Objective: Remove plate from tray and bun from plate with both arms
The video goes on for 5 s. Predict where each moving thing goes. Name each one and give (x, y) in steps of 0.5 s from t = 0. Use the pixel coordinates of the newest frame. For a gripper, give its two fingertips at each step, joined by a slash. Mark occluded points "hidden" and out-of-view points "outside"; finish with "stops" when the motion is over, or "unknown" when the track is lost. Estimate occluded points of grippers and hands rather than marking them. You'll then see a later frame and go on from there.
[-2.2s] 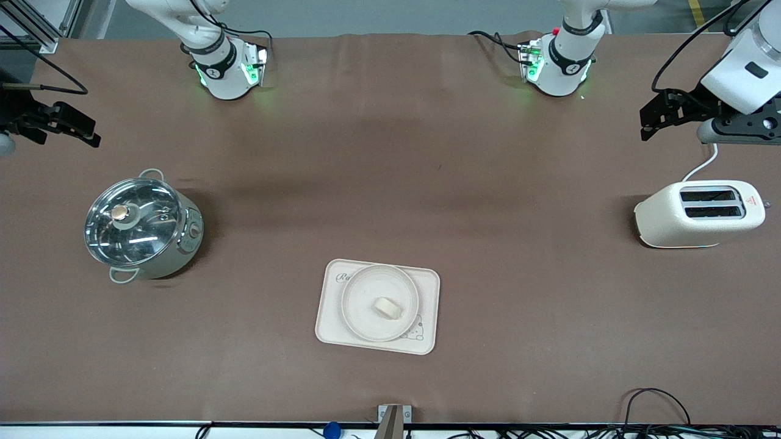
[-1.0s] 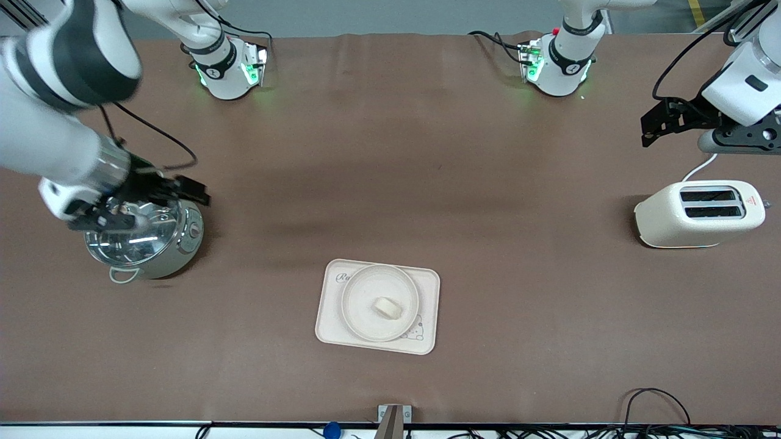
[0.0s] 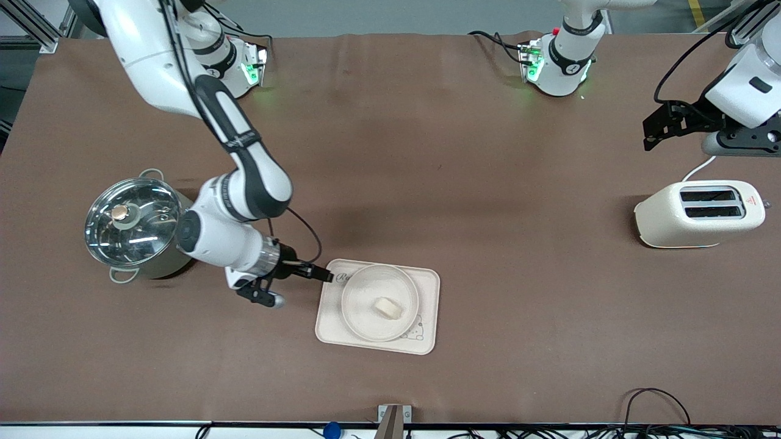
round cream plate: (379, 302) (379, 302) (379, 302) (379, 304) (378, 283) (379, 229) (379, 204) stops
small pale bun: (388, 309) (388, 309) (388, 309) (388, 314) (389, 298) (392, 242) (393, 213) stops
robot's left gripper: (647, 147)/(702, 149) (653, 148)/(707, 149) (654, 148)/(708, 149) (653, 147)/(708, 148) (653, 147)/(707, 148) (653, 147)/(707, 148) (653, 147)/(707, 148) (652, 148)/(706, 149) (648, 149)/(702, 150) (603, 168)/(652, 169) (486, 205)/(527, 198)
robot's right gripper: (303, 271)/(329, 278) (318, 286)/(343, 295) (333, 295)/(357, 303) (345, 302)/(351, 303) (343, 289)/(345, 289) (344, 223)/(346, 223) (343, 207)/(354, 205) (317, 212)/(344, 210) (225, 229)/(251, 229) (104, 172)/(139, 167) (12, 120)/(69, 120)

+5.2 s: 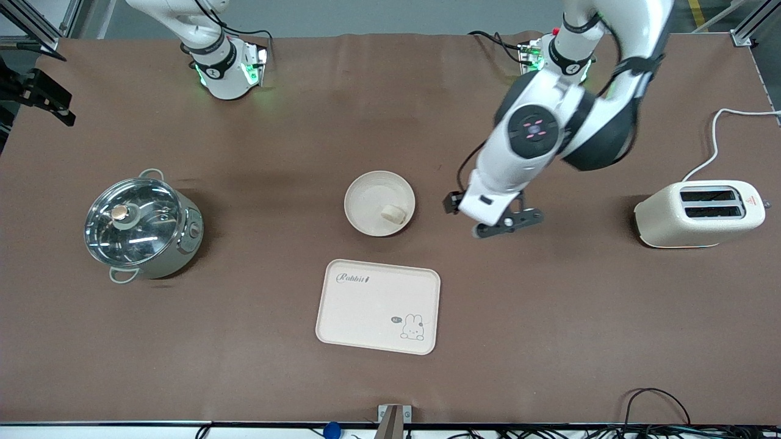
small pale bun: (393, 213) hidden hidden hidden hidden hidden (527, 268) (551, 274) (561, 279) stops
robot's left gripper: (456, 210)/(494, 200) (400, 217)/(429, 200) (381, 220)/(404, 200) (380, 222)/(399, 201) (386, 220)/(396, 208) (398, 222)/(402, 217) (492, 261)/(497, 254) (559, 284)/(563, 278) (557, 289)/(568, 274) (572, 295)/(601, 272) (620, 239)/(666, 227)
robot's right gripper: (14, 121)/(71, 122) (20, 123)/(76, 124) (28, 122)/(82, 122) (24, 122)/(77, 123) (25, 122)/(78, 123) (25, 122)/(78, 123) (26, 122)/(78, 124) (28, 123)/(81, 124) (30, 124)/(82, 124) stops

